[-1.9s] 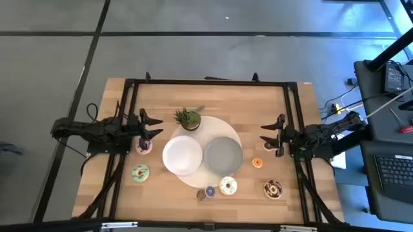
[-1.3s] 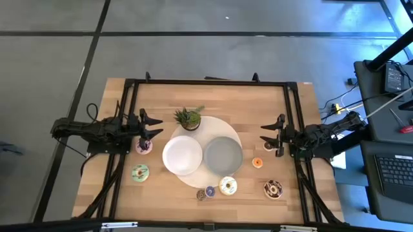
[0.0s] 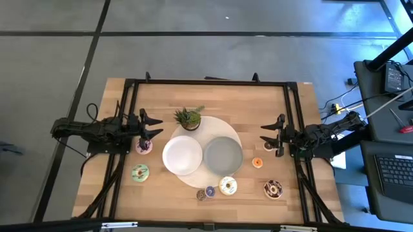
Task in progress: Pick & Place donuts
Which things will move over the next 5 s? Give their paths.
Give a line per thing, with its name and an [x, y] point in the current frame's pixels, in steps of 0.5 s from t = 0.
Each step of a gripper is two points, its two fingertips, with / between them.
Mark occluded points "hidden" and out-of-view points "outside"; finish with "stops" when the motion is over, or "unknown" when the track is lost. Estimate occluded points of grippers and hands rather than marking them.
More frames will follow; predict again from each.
robot's right gripper: [260, 136]/[261, 127] [260, 136]/[261, 127] [260, 136]/[261, 127] [260, 136]/[261, 127] [260, 132]/[261, 124] [262, 124]/[266, 117] [267, 129]/[273, 125] [270, 140]/[275, 137] [270, 146]/[274, 143] [268, 147]/[271, 144] [265, 145]/[266, 144]

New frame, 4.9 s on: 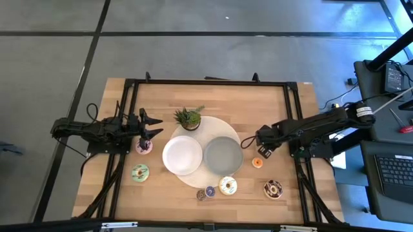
small brown donut: hidden [239, 144] hidden hidden hidden [224, 151] [224, 151] [224, 151] [224, 151] [224, 151] hidden
robot's right gripper: [268, 146]/[269, 145] [238, 143]/[238, 142] [225, 147]/[225, 145] [224, 149]/[225, 148] [224, 151]/[225, 146] [224, 151]/[225, 145] [246, 158]/[248, 151] [258, 163]/[261, 157] [259, 161]/[261, 159] [239, 158]/[239, 157] [227, 160]/[227, 159]

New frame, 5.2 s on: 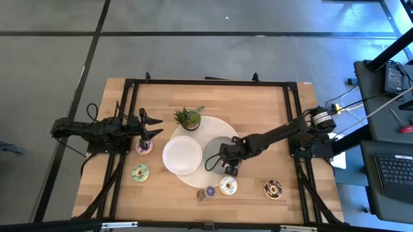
robot's left gripper: [163, 122]/[164, 129] [163, 122]/[164, 129] [163, 122]/[164, 129] [163, 122]/[164, 129] [163, 123]/[163, 129] [163, 125]/[165, 131] [151, 132]/[156, 136] [143, 139]/[148, 144] stops
robot's right gripper: [227, 161]/[227, 160] [227, 161]/[227, 160] [227, 159]/[227, 158] [226, 162]/[227, 156] [236, 159]/[237, 153] [246, 144]/[249, 138] stops

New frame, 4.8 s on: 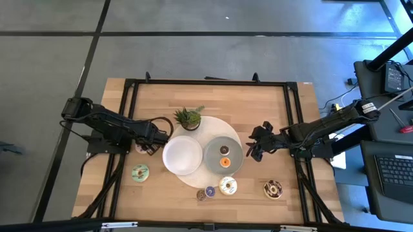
pink frosted donut: [143, 146] [144, 146] [144, 146] [159, 143] [175, 143] [178, 145] stops
robot's left gripper: [139, 139]/[145, 143] [141, 138]/[145, 143] [141, 140]/[145, 143] [155, 138]/[156, 139] [180, 142]/[180, 143] [179, 144]/[180, 145] [178, 143]/[180, 147] [174, 143]/[177, 147] [167, 142]/[171, 145] [146, 158]/[151, 161] [133, 167]/[139, 169]

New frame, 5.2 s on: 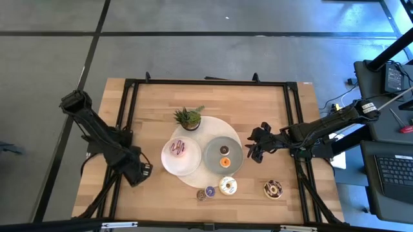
green frosted donut: hidden hidden hidden hidden [163, 164] [169, 165] [176, 165] [184, 166] stops
robot's left gripper: [134, 169]/[140, 171] [134, 167]/[140, 168] [135, 169]/[140, 170] [139, 170]/[139, 170] [157, 160]/[158, 160] [180, 157]/[180, 157] [182, 161]/[183, 161] [182, 162]/[183, 163] [179, 154]/[182, 157] [181, 133]/[185, 137] [181, 131]/[185, 135]
robot's right gripper: [245, 146]/[247, 140] [245, 146]/[247, 140] [245, 146]/[247, 140] [245, 146]/[247, 140] [245, 146]/[247, 140] [245, 146]/[247, 140] [245, 146]/[247, 139] [245, 146]/[247, 139] [245, 146]/[247, 139] [247, 159]/[247, 152] [266, 176]/[267, 173]

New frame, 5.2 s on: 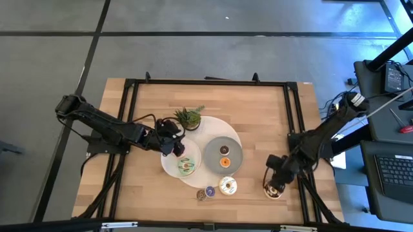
chocolate sprinkled donut: [273, 189] [274, 190] [275, 190] [274, 191] [273, 192] [255, 175] [233, 154] [211, 132] [208, 132] [205, 132] [202, 132]
robot's left gripper: [181, 131]/[185, 135] [182, 130]/[185, 134] [182, 130]/[185, 134] [182, 130]/[185, 134] [182, 130]/[185, 134] [182, 129]/[185, 133] [186, 131]/[189, 135] [193, 134]/[196, 137] [196, 133]/[197, 137] stops
robot's right gripper: [272, 183]/[273, 180] [273, 190]/[275, 187] [276, 190]/[280, 185] [269, 190]/[274, 182] [273, 192]/[276, 186] [268, 185]/[269, 183] [230, 149]/[231, 146] [213, 130]/[214, 127] [208, 132]/[209, 129] [207, 130]/[207, 128] [204, 129]/[205, 127]

